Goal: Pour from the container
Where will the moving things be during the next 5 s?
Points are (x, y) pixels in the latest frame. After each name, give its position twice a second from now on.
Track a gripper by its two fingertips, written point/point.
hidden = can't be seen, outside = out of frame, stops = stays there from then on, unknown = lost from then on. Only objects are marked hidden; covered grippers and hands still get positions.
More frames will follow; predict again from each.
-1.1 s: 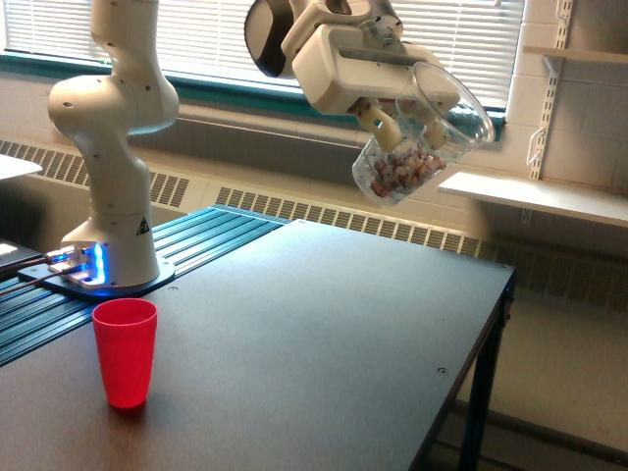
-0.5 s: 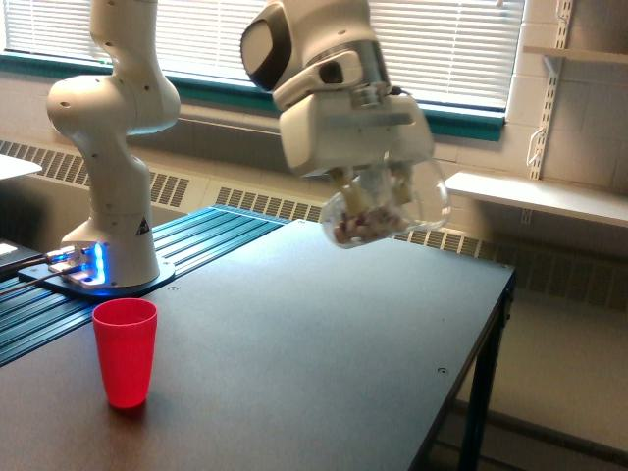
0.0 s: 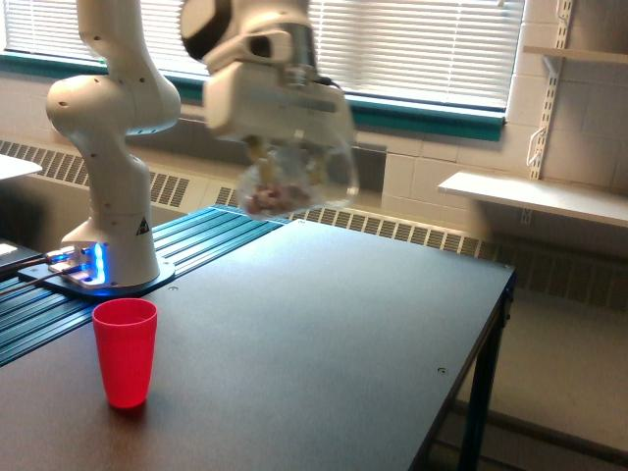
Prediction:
clear plastic cup: (298, 178) (228, 176) (157, 174) (142, 196) (115, 208) (114, 220) (114, 232) (114, 243) (118, 249) (130, 255) (140, 255)
small red and white pieces: (277, 200) (214, 194) (151, 187) (149, 198) (130, 209) (130, 219) (130, 230) (129, 240) (133, 245) (143, 252) (146, 269)
gripper: (295, 182)/(299, 183) (199, 151)/(206, 152) (151, 177)/(158, 177) (145, 192)/(151, 193) (124, 202)/(130, 202) (111, 210)/(117, 211) (122, 221)/(128, 222) (125, 231)/(131, 232) (125, 235)/(130, 236) (145, 244)/(151, 244) (149, 243)/(155, 243)

